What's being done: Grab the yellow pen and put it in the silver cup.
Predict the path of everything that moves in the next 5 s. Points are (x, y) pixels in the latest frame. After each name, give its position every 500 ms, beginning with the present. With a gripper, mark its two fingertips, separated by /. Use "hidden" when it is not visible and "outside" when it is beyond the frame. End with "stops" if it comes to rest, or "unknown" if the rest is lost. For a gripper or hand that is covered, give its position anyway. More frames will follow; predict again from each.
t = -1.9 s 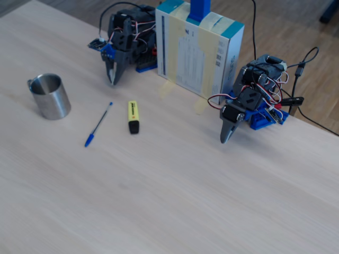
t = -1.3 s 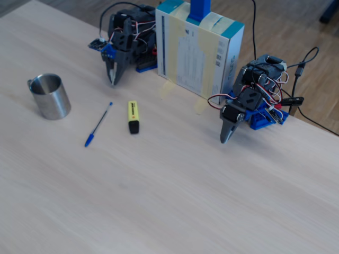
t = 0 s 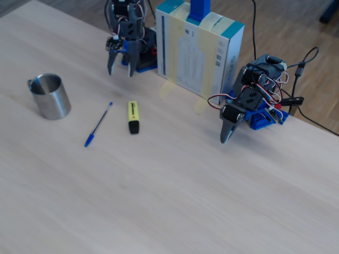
yellow highlighter with black cap: (133, 117) (133, 117) (133, 117) (133, 117) (133, 117) (133, 117) (134, 116) (135, 114) (134, 108) (132, 99) (115, 76)
gripper: (129, 82)/(120, 86) (136, 96)/(128, 100) (145, 110)/(139, 114) (144, 116)/(137, 121) (140, 119)/(133, 125) (141, 122)/(133, 128) (140, 122)/(137, 124) (141, 119)/(138, 121) (140, 115)/(137, 116) (139, 104)/(135, 102) (124, 80)/(120, 76)

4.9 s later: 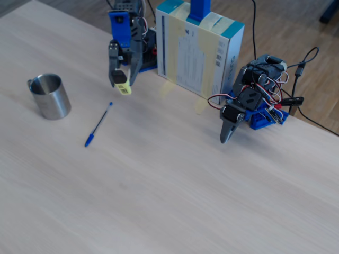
yellow highlighter with black cap: (121, 82) (88, 50) (66, 44) (44, 38) (30, 36) (29, 43) (30, 60) (31, 73) (34, 78) (37, 81) (41, 84)
gripper: (129, 86)/(124, 82) (94, 53)/(89, 47) (58, 42)/(54, 34) (38, 41)/(35, 34) (26, 35)/(23, 28) (26, 42)/(23, 34) (29, 66)/(25, 60) (30, 80)/(26, 75) (31, 82)/(27, 77) (39, 89)/(35, 84) (40, 89)/(36, 85)

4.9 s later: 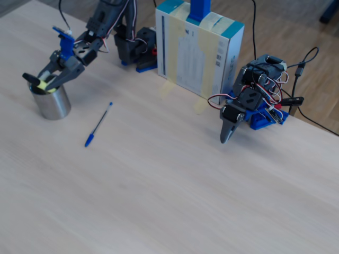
yellow highlighter with black cap: (40, 84) (43, 86) (44, 88) (44, 92) stops
gripper: (40, 89)/(36, 85) (44, 92)/(40, 87) (44, 92)/(40, 87) (43, 90)/(33, 80) (43, 90)/(29, 75) (45, 87)/(31, 71) (61, 80)/(47, 64) (84, 84)/(70, 70) (91, 87)/(76, 76) (110, 91)/(96, 88) (113, 89)/(102, 89)

